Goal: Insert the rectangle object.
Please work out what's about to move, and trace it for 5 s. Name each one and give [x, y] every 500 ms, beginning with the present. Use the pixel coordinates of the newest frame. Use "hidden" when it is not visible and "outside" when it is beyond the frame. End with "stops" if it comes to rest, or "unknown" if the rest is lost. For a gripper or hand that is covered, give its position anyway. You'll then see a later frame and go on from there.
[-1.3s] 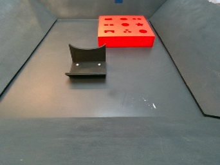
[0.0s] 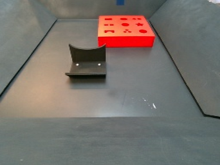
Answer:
blue rectangular peg: [120, 2] [120, 2] [113, 1] [106, 1] [103, 3] [105, 6] [107, 7] [108, 8] stops

